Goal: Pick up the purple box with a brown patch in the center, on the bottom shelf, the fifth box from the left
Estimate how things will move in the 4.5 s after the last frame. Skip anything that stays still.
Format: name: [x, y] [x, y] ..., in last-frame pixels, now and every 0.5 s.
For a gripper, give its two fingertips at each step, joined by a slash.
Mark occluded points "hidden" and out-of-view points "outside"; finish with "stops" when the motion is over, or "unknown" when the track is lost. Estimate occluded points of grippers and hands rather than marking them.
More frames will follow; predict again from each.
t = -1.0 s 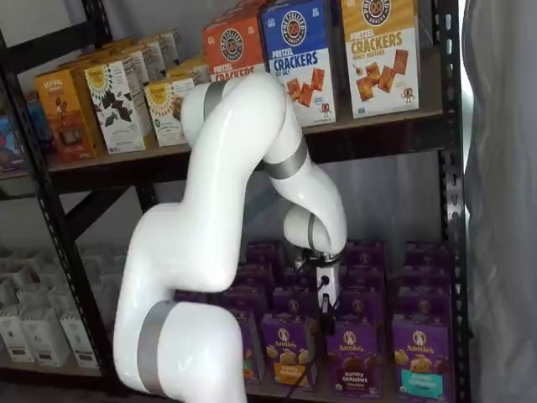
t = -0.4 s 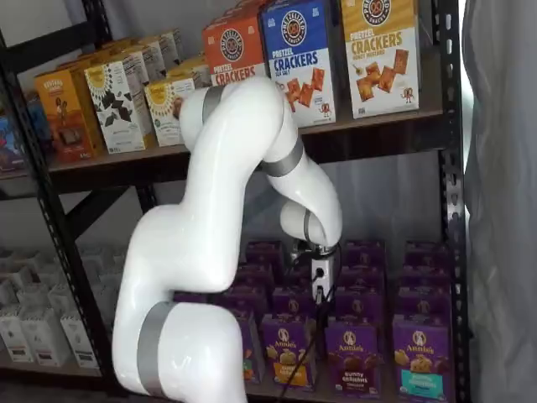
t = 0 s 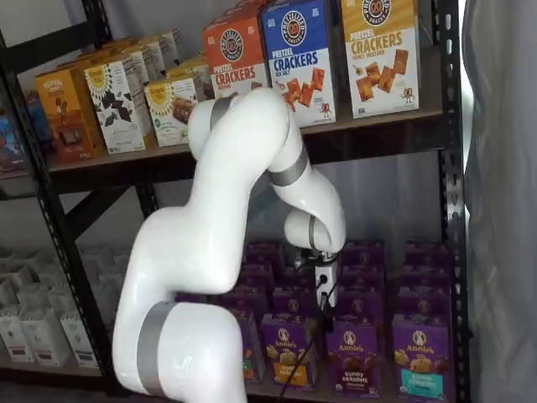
purple box with brown patch: [353, 357] [353, 357] [353, 357] [353, 357] [353, 357] [353, 357] [353, 357] [353, 357] [349, 359] [342, 364]
gripper: [328, 327]/[332, 301] [337, 336]/[341, 309] [343, 347]/[346, 320] [343, 350]/[346, 324] [343, 347]/[345, 326] [342, 344]/[344, 326] [342, 343]/[343, 328] [341, 342]/[342, 331] [338, 343]/[339, 333] [332, 346]/[333, 336]

